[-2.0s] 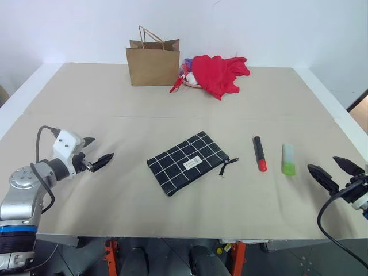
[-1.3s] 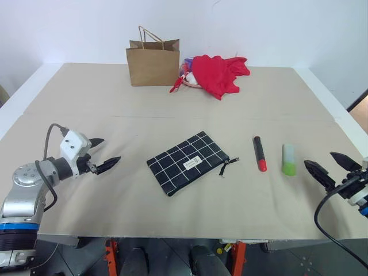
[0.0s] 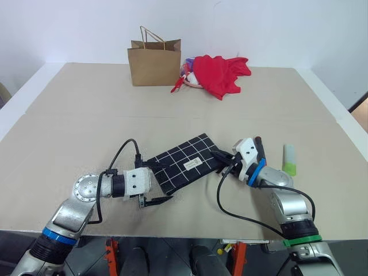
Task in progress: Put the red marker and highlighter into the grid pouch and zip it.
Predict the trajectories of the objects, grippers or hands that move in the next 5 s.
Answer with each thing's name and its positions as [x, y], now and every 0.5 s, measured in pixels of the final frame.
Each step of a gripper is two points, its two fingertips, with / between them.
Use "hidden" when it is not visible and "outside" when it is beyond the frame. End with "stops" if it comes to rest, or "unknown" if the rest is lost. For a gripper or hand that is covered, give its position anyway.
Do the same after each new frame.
black grid zipper pouch: [188, 163] [188, 163] [187, 162] [185, 158] [184, 151] [189, 154] [191, 154] [197, 153] [201, 151] stops
left gripper: [170, 166]/[173, 196] [166, 170]/[170, 200] [171, 164]/[174, 189] [177, 174]/[183, 178] [168, 163]/[167, 167] [171, 164]/[169, 168] [172, 164]/[170, 169] [175, 164]/[173, 168] [178, 164]/[176, 168] stops
right gripper: [210, 151]/[213, 155] [209, 151]/[212, 155] [208, 152]/[210, 155] [208, 152]/[210, 155] [234, 134]/[219, 148] [235, 144]/[221, 158] [218, 150]/[216, 155] [181, 153]/[180, 156] [164, 152]/[163, 155] [212, 140]/[199, 148] [273, 136]/[253, 140]

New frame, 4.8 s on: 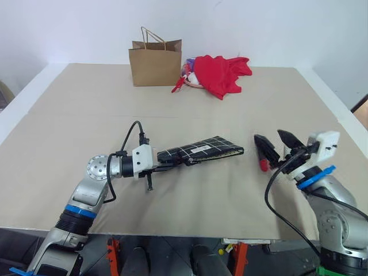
black grid zipper pouch: [200, 151] [200, 152] [200, 152] [201, 153] [202, 154] [204, 156] [207, 158] stops
red and black marker: [260, 154] [255, 153] [250, 152] [249, 155] [249, 160] [248, 163] [225, 159] [216, 157] stops
green highlighter: [289, 160] [289, 160] [289, 160] [289, 160] [289, 160] [289, 160] hidden [289, 160] [293, 162] [294, 163] [256, 145]
left gripper: [177, 162]/[175, 167] [177, 162]/[175, 166] [177, 162]/[175, 166] [178, 162]/[175, 166] [178, 162]/[176, 167] [179, 164]/[177, 168] [183, 165]/[181, 170] stops
right gripper: [277, 130]/[254, 135] [267, 144]/[252, 148] [257, 158]/[249, 161] [254, 160]/[249, 165] [254, 160]/[251, 168] [254, 160]/[252, 170] [234, 153]/[232, 174] [273, 139]/[258, 154] [302, 151]/[282, 155] [299, 166]/[287, 170] [262, 144]/[255, 155]

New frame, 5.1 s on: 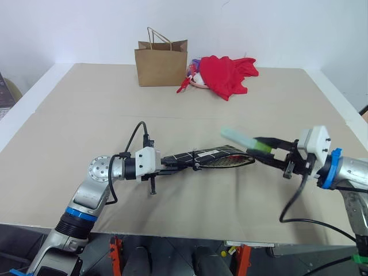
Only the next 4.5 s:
black grid zipper pouch: [208, 159] [208, 159] [208, 161] [208, 161] [208, 159] [207, 159] [207, 159] [205, 160] [203, 160] [201, 161]
green highlighter: [246, 141] [244, 159] [232, 169] [216, 164] [205, 160] hidden hidden hidden hidden hidden
left gripper: [183, 164]/[182, 170] [183, 166]/[181, 171] [184, 166]/[182, 171] [184, 165]/[182, 171] [183, 165]/[182, 170] [183, 165]/[182, 170] [183, 164]/[182, 170] [180, 159]/[180, 169] [176, 152]/[177, 167] [172, 144]/[175, 166]
right gripper: [253, 138]/[246, 151] [251, 153]/[247, 168] [240, 161]/[237, 177] [237, 159]/[237, 187] [228, 159]/[231, 190] [208, 157]/[209, 179] [187, 155]/[187, 168] [207, 157]/[205, 164] [233, 151]/[229, 161] [259, 144]/[252, 158]

